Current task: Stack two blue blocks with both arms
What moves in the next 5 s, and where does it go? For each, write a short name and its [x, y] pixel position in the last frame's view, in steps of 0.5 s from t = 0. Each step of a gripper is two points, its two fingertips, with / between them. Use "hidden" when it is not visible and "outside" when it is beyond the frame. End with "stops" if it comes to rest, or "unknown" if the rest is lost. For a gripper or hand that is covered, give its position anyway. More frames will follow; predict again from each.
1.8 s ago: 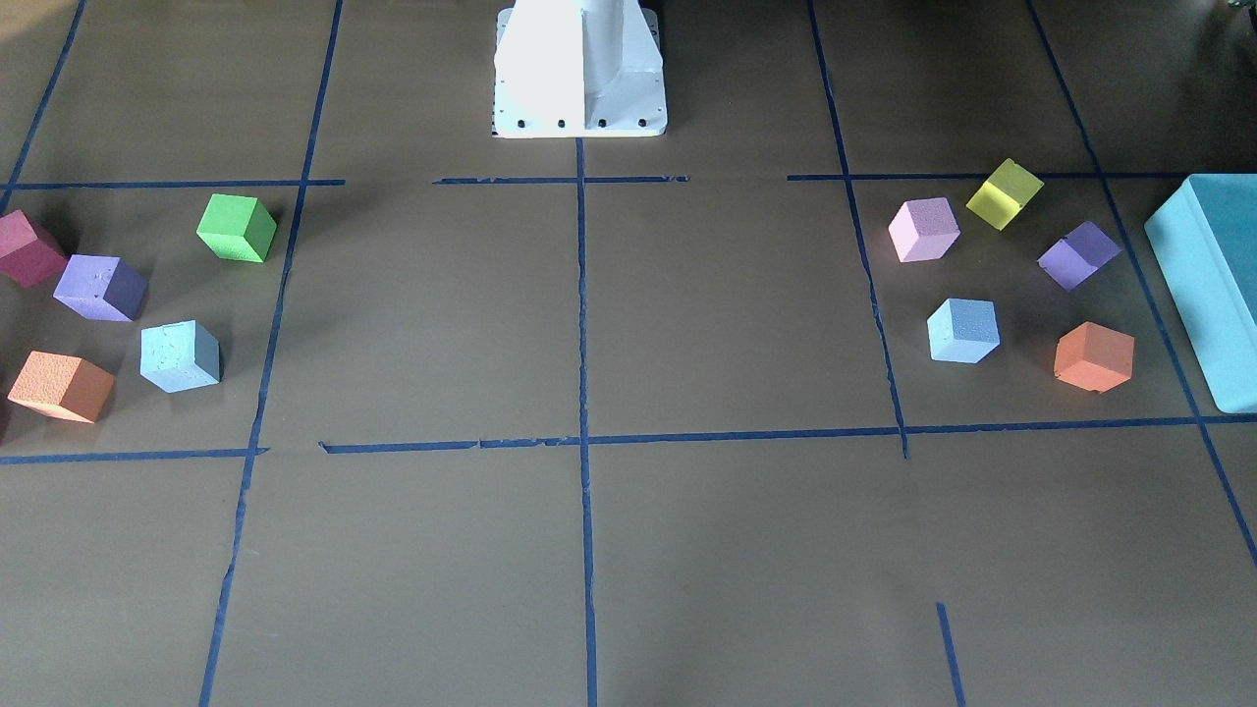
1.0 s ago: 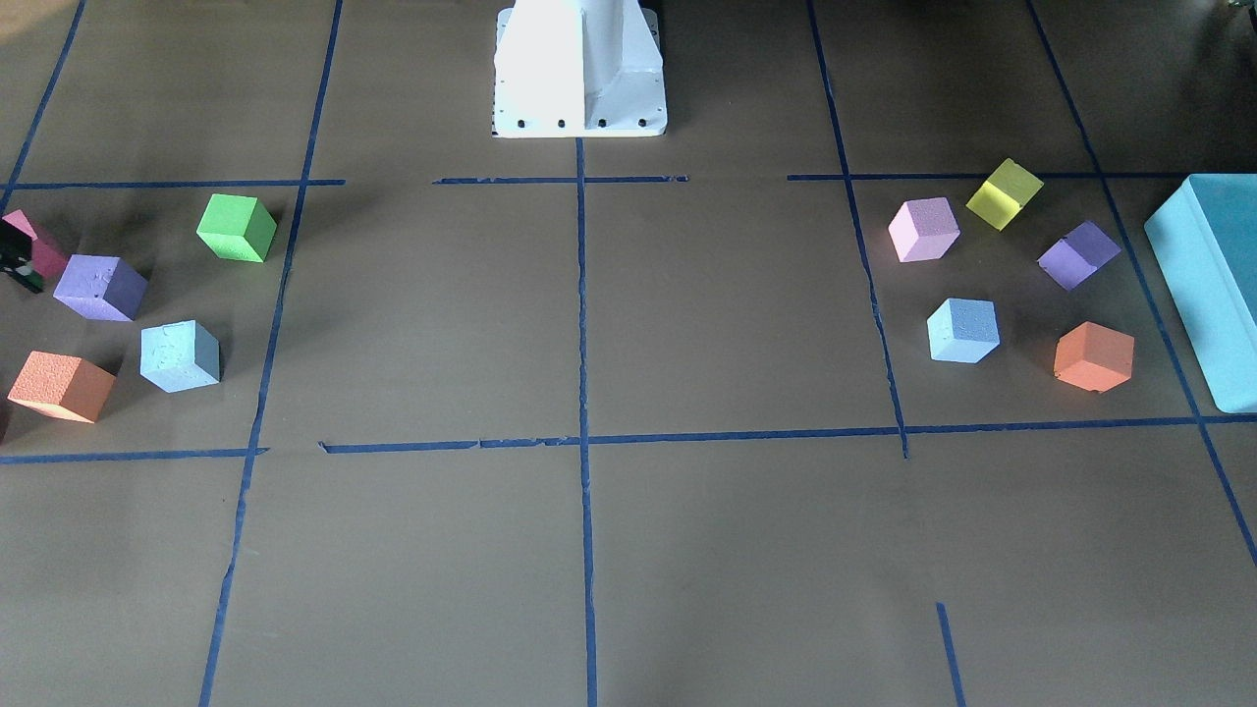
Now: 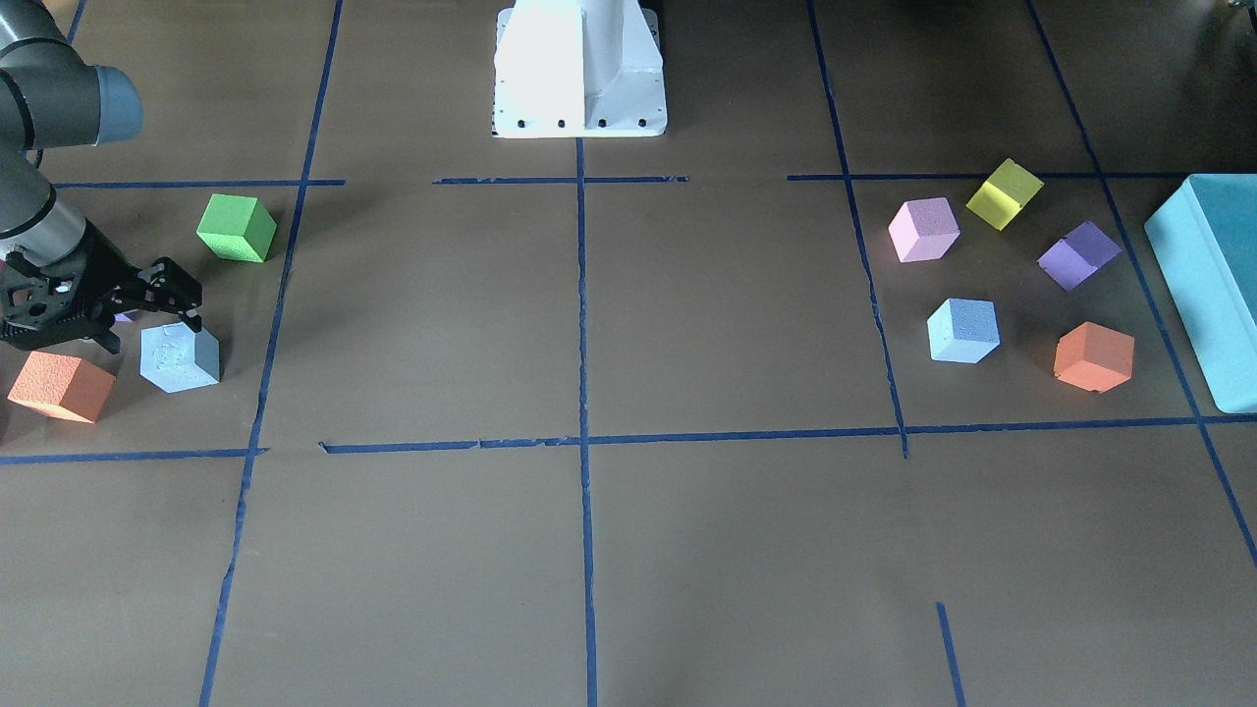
light blue block: [179, 355] [179, 355] [185, 357] [364, 359] [571, 361] [580, 359] [590, 358] stops
robot's left gripper: outside outside outside outside outside outside outside outside outside [1221, 267]/[1147, 250] [1091, 294]/[1021, 285]
robot's right gripper: [196, 330]/[120, 350] [216, 351]/[144, 368] [227, 361]/[176, 374] [382, 373]/[336, 384] [601, 368]/[555, 372] [618, 364]/[570, 366] [623, 360]/[552, 364] [484, 335]/[394, 348] [140, 282]/[39, 316] outside outside

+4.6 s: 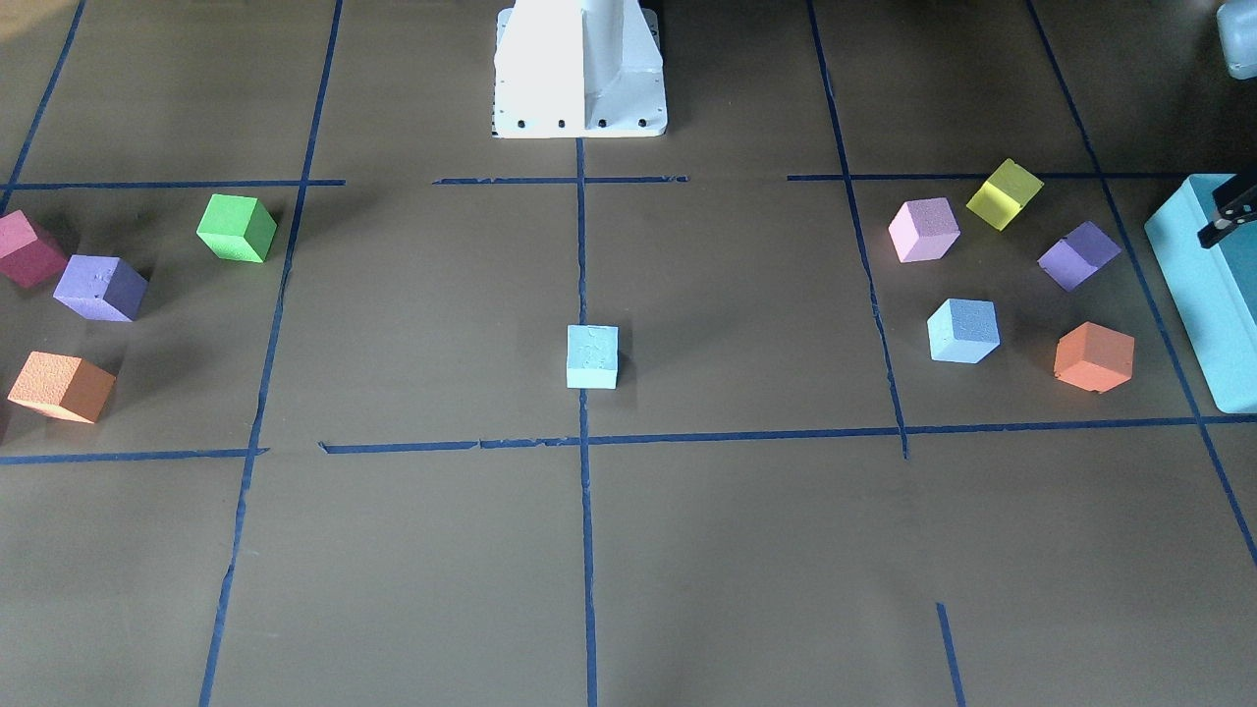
light blue block: [962, 330] [962, 330] [962, 330] [950, 330] [891, 328] [832, 326] [734, 325] [621, 323] [595, 327] [595, 333] [595, 338]
robot's left gripper: [1191, 271]/[1120, 254] [1070, 300]/[1001, 292] [1023, 328]/[956, 321] [1005, 340]/[940, 331] [981, 340]/[941, 334] [893, 339]/[851, 333] [700, 331]/[655, 332] [617, 328]/[573, 331] [608, 329]/[565, 330] [617, 340]/[574, 341] [628, 339]/[560, 341]

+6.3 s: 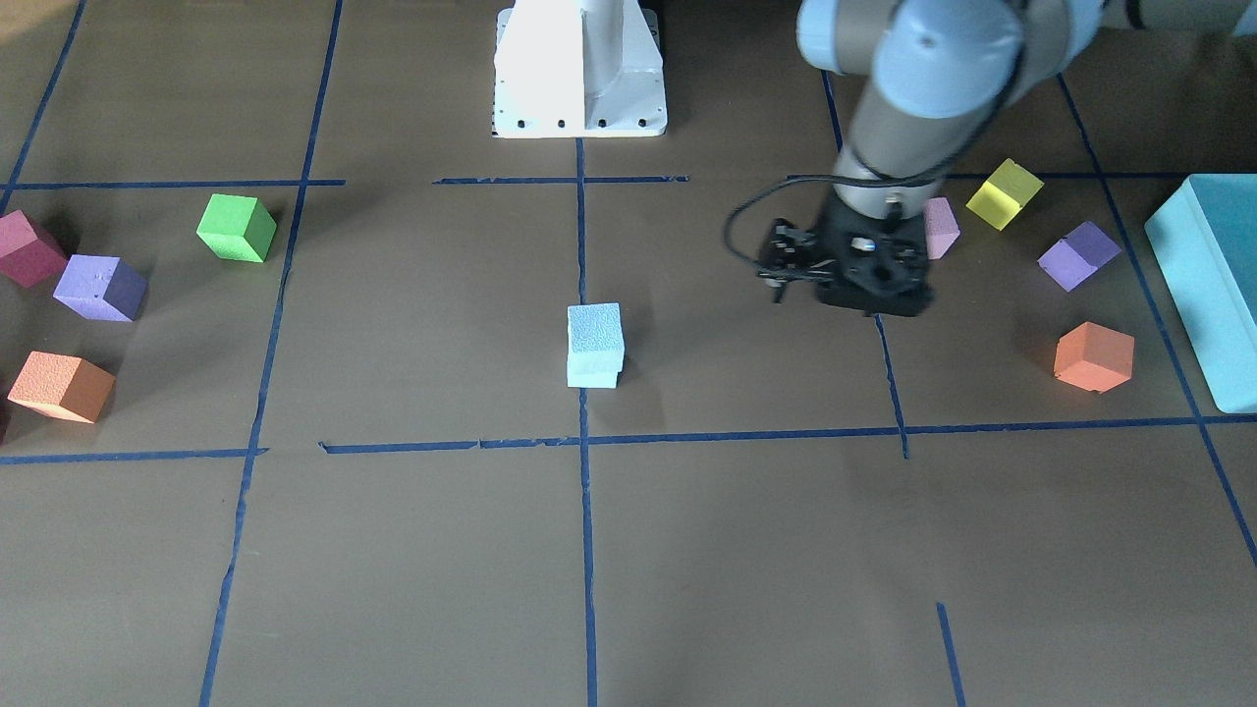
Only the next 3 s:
robot's left gripper: [1038, 313]/[952, 292] outside/[1236, 239] outside stops

